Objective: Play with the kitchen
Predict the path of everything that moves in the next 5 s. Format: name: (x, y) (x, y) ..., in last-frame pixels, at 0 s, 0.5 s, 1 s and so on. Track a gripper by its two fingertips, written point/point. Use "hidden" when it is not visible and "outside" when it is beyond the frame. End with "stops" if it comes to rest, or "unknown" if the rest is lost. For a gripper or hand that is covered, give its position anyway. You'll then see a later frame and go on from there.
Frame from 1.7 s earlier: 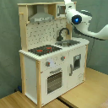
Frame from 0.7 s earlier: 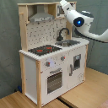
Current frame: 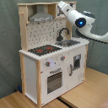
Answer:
gripper: (62, 5)/(68, 12) (61, 6)/(68, 12) (61, 7)/(69, 11) (61, 8)/(70, 11) (63, 9)/(71, 11) (63, 13)/(71, 13) (63, 16)/(71, 15) (63, 16)/(71, 15) (62, 16)/(70, 14) (60, 15)/(67, 14) (57, 14)/(64, 13)

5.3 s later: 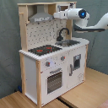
gripper: (55, 14)/(62, 13) (54, 15)/(61, 14) (55, 15)/(63, 15) (57, 15)/(65, 17) (60, 17)/(67, 20) (62, 20)/(70, 24) (65, 23)/(72, 27) (67, 25)/(74, 30) (69, 27)/(75, 33) (71, 30)/(76, 37) (72, 34)/(76, 41)

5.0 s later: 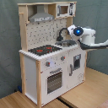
gripper: (72, 34)/(76, 41) (73, 35)/(76, 43) (73, 36)/(75, 43) (73, 36)/(74, 43) (72, 37)/(72, 44) (71, 38)/(71, 44) (69, 40)/(68, 45) (68, 37)/(67, 43) (68, 33)/(67, 39) (68, 31)/(68, 37) (69, 30)/(70, 38)

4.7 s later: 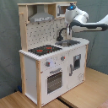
gripper: (69, 31)/(68, 37) (70, 30)/(71, 37) (73, 28)/(74, 36) (74, 27)/(76, 37) (73, 30)/(76, 39) (70, 33)/(75, 43) (67, 37)/(73, 46) (64, 41)/(70, 49) (60, 45)/(67, 51) (56, 48)/(64, 53) (54, 52)/(62, 54)

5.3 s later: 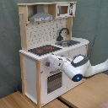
gripper: (53, 54)/(61, 56) (51, 57)/(59, 57) (50, 60)/(58, 58) (50, 63)/(58, 61) (51, 66)/(58, 63) (49, 65)/(56, 62) (46, 65)/(53, 62) (51, 68)/(57, 64) (55, 67)/(61, 64) (59, 65)/(65, 62) (62, 63)/(69, 60)

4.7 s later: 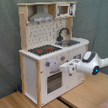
gripper: (60, 65)/(66, 62) (63, 61)/(70, 59) (64, 59)/(71, 59) (63, 58)/(70, 58) (60, 57)/(67, 59) (59, 59)/(66, 61) (60, 59)/(66, 63) (61, 60)/(66, 64) (62, 61)/(66, 66) (63, 61)/(66, 67) (63, 61)/(66, 68)

